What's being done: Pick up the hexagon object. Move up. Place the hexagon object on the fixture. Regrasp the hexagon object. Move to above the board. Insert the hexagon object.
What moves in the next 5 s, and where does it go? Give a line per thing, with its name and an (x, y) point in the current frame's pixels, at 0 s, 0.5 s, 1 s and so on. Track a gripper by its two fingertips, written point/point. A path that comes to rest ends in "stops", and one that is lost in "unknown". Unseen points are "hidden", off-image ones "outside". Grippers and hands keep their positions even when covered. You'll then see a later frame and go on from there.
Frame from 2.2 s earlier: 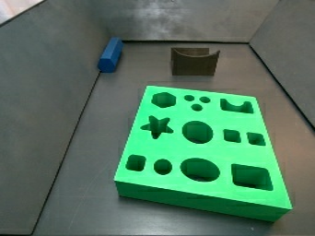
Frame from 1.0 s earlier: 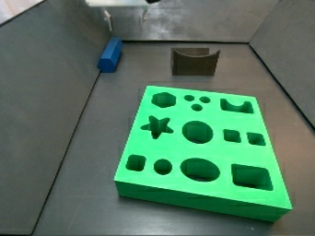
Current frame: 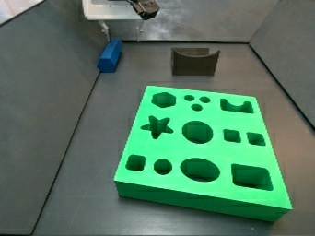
blue hexagonal prism: (110, 55) (111, 55) (111, 55) (119, 56) (121, 57) (120, 57) (119, 56) (118, 56) (117, 47) (117, 37) (115, 20)
gripper: (138, 41)/(112, 41) (130, 44)/(105, 44) (135, 47)/(110, 47) (147, 55)/(123, 55) (147, 57)/(123, 55) (143, 57)/(121, 54) (136, 56)/(126, 54) (135, 55)/(126, 54) (135, 50)/(125, 48) (135, 38)/(125, 36) (135, 23)/(124, 21)

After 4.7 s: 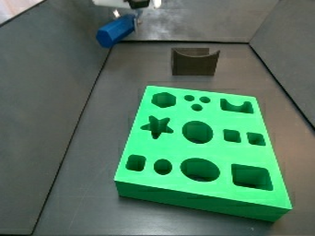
blue hexagonal prism: (116, 31) (114, 14) (109, 0) (125, 0) (141, 0) (160, 0) (177, 0) (189, 0) (197, 0) (198, 15) (198, 33)
gripper: (135, 32)/(124, 31) (134, 16)/(123, 15) outside outside outside/(143, 0) (175, 1)/(159, 2) (186, 2)/(171, 3) (196, 3)/(182, 3) (204, 8)/(190, 7) (200, 36)/(187, 36) (199, 59)/(187, 58)

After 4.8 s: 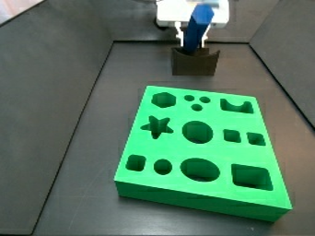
blue hexagonal prism: (198, 29) (198, 39) (199, 47) stops
gripper: (199, 50)/(187, 50) (199, 60)/(188, 60) (209, 55)/(181, 54) (214, 31)/(184, 30) (222, 16)/(189, 14) outside outside outside outside outside outside

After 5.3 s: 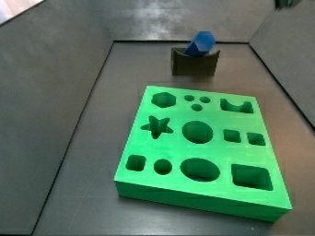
blue hexagonal prism: (199, 47) (199, 47) (199, 47) (199, 47) (197, 28) (196, 7) (186, 0) (159, 0) (150, 0) (147, 0) (152, 0)
gripper: outside (219, 17)/(185, 16) (215, 40)/(184, 40) (205, 51)/(192, 51) (206, 32)/(190, 33) (207, 8)/(190, 9) outside outside outside outside outside

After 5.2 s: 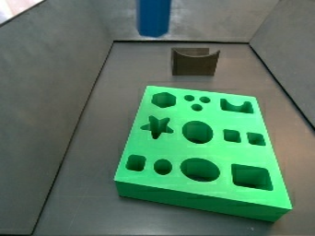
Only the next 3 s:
blue hexagonal prism: (155, 0) (174, 22) (174, 34) (173, 46) (168, 57) (165, 70) (168, 78)
green board with shaped holes: (200, 148) (200, 148) (200, 148) (200, 148) (200, 148) (199, 148) (197, 142)
gripper: outside outside (184, 21)/(163, 14) (180, 37)/(162, 29) (176, 50)/(159, 41) (171, 66)/(155, 56) (172, 71)/(158, 62)

